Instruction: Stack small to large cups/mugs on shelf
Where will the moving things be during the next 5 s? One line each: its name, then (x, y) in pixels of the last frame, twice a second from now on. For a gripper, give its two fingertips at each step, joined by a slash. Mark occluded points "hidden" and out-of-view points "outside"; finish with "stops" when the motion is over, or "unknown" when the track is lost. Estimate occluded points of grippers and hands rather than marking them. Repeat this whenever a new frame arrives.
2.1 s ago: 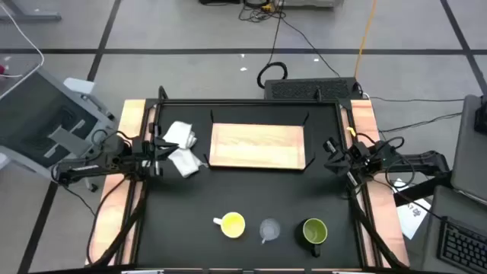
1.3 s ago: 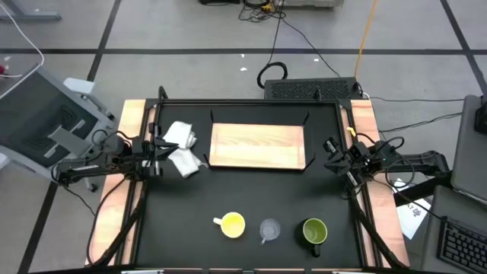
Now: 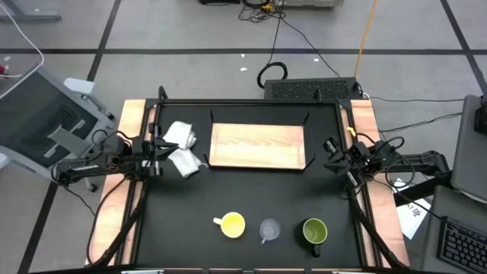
right gripper: (324, 164)/(325, 167) (324, 164)/(325, 167) (324, 164)/(325, 167) (324, 164)/(325, 167) (323, 165)/(324, 167) (313, 168)/(314, 170) (308, 172)/(309, 174) (311, 178)/(312, 180) (314, 192)/(316, 195) (318, 201)/(320, 203) (319, 203)/(320, 205)

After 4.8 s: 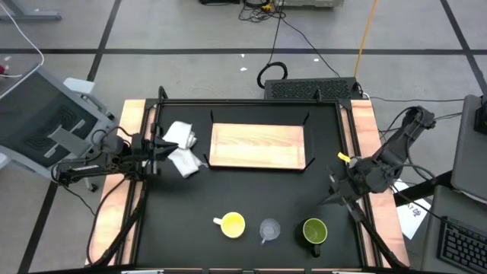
black mug with green interior: (312, 235) (312, 235) (312, 235) (312, 235) (312, 235) (312, 235) (312, 235) (312, 234) (311, 231) (310, 227) (310, 222)
left gripper: (179, 146)/(179, 144) (186, 158)/(186, 157) (195, 165)/(195, 162) (198, 163)/(198, 161) stops
right gripper: (318, 203)/(320, 205) (319, 203)/(321, 206) (316, 208)/(321, 214) (316, 214)/(324, 220) (312, 217)/(321, 223) (307, 216)/(318, 223) (304, 218)/(315, 224) (304, 221)/(311, 225) (304, 219)/(308, 222) (304, 216)/(307, 219) (305, 210)/(308, 213)

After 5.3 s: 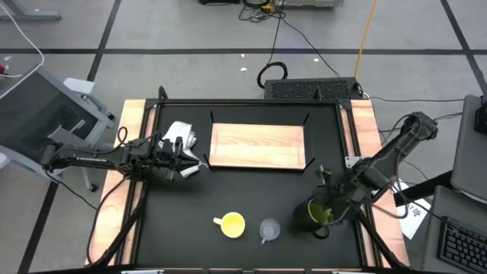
black mug with green interior: (311, 217) (308, 215) (297, 211) (285, 202) (269, 193) (256, 187) (243, 173) (240, 158) (243, 152) stops
right gripper: (308, 204)/(311, 207) (307, 200)/(310, 202) (295, 193)/(298, 195) (283, 185)/(286, 187) (266, 177)/(269, 180) (251, 172)/(254, 175) (239, 158)/(242, 161) (236, 144)/(239, 147) (238, 138)/(241, 141) stops

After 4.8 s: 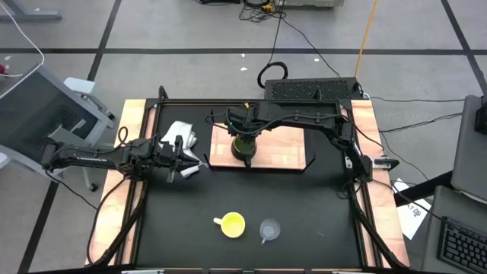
right gripper: (240, 137)/(242, 140) (239, 137)/(241, 140) (237, 136)/(242, 142) (236, 133)/(243, 140) (235, 128)/(244, 136) (252, 127)/(259, 133) (280, 141)/(282, 144) (296, 162)/(298, 165) (302, 175)/(304, 179) (306, 183)/(308, 186) (307, 183)/(308, 186)

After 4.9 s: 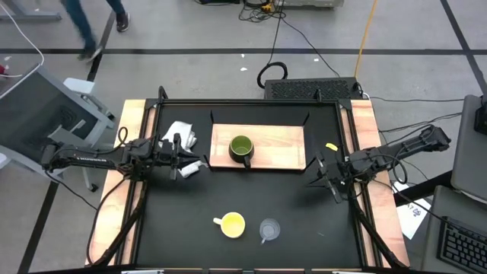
left gripper: (200, 159)/(200, 157) (205, 152)/(205, 150) (223, 146)/(223, 144) (239, 141)/(239, 139) (246, 138)/(247, 136) (247, 138)/(250, 136) (244, 140)/(247, 136) (240, 142)/(245, 137) (237, 144)/(243, 137) (237, 146)/(242, 140) (236, 147)/(242, 142)

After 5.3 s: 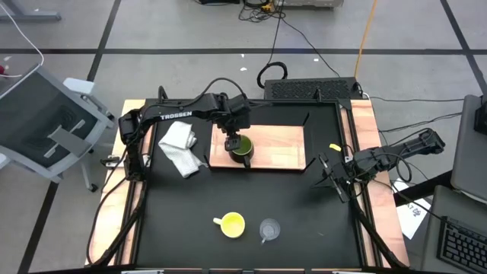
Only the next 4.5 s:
left gripper: (236, 148)/(241, 143) (235, 148)/(239, 144) (234, 148)/(237, 145) (233, 148)/(236, 146) (234, 147)/(237, 145) (233, 147)/(237, 144) (228, 151)/(233, 146) (219, 157)/(225, 150) (210, 164)/(217, 155) (206, 171)/(212, 164)

